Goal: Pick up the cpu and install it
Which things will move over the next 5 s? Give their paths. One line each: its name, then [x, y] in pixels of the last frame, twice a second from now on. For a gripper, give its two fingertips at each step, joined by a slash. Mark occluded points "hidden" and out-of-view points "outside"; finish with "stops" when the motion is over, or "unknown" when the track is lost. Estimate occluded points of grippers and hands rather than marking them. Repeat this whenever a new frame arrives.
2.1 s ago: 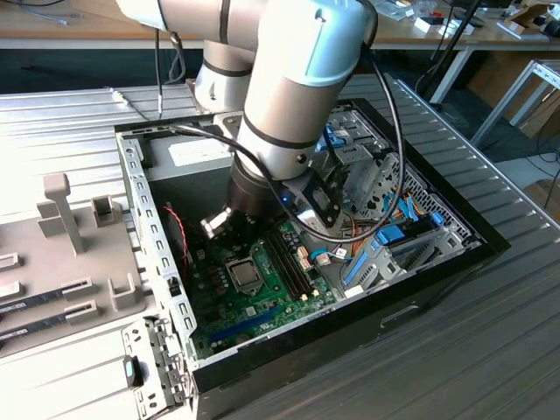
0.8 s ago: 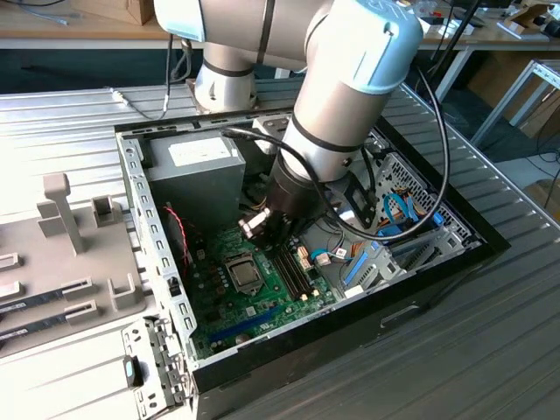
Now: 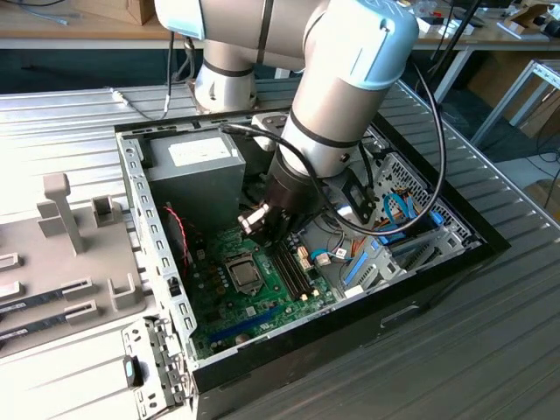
gripper: [268, 250]/[268, 250] [266, 247]/[266, 247] [264, 246]/[264, 246] [261, 244]/[261, 244] [260, 243]/[260, 243] [258, 239]/[257, 239] [257, 239]/[257, 239] [258, 240]/[258, 240] [260, 235]/[260, 235] [261, 228]/[261, 228] [255, 214]/[255, 214]

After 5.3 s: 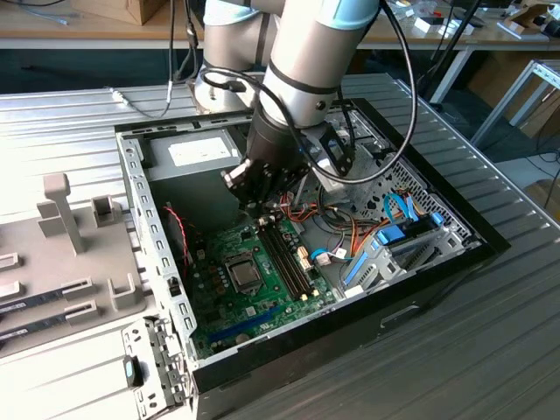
metal CPU socket lever: [250, 240] [250, 240] [250, 240] [250, 240] [250, 240] [251, 241] [252, 242] [252, 243] [253, 244] [254, 247] [255, 250]
gripper: [253, 213]/[253, 213] [252, 216]/[252, 216] [250, 218]/[250, 218] [252, 220]/[252, 220] [252, 224]/[252, 224] [256, 228]/[256, 228] [255, 232]/[255, 232] [257, 238]/[257, 238] [258, 242]/[258, 242] [258, 246]/[258, 246] [260, 252]/[260, 252]

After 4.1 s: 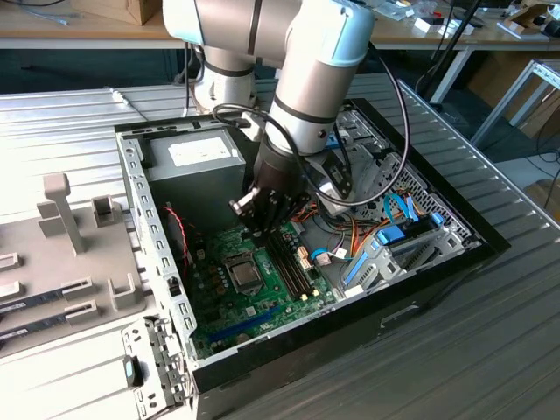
metal CPU socket lever: [253, 244] [254, 247] [255, 251] [256, 254] [257, 257] [258, 259] [258, 261] [258, 262] [259, 265] stops
gripper: [258, 243]/[258, 243] [258, 247]/[258, 247] [261, 254]/[261, 254] [263, 261]/[263, 261] [265, 267]/[265, 267] [266, 272]/[266, 272] [267, 274]/[267, 274] [268, 277]/[268, 277] [270, 280]/[269, 280] [271, 283]/[271, 283] [273, 283]/[273, 283]

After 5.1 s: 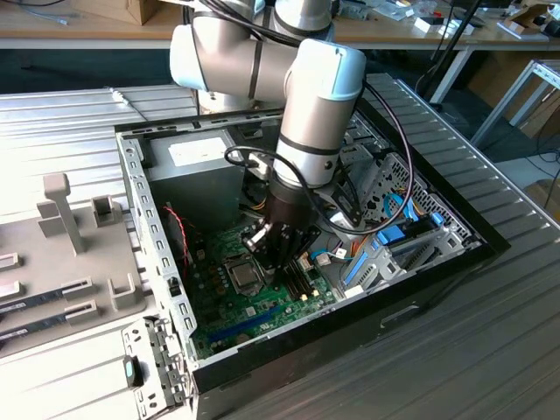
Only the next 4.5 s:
gripper: [274, 283]/[273, 283] [274, 284]/[274, 284] [275, 284]/[275, 284] [277, 284]/[277, 284] [276, 284]/[276, 284] [276, 281]/[275, 281] [274, 270]/[274, 270] [269, 261]/[269, 261] [265, 254]/[265, 254] [265, 251]/[265, 251]

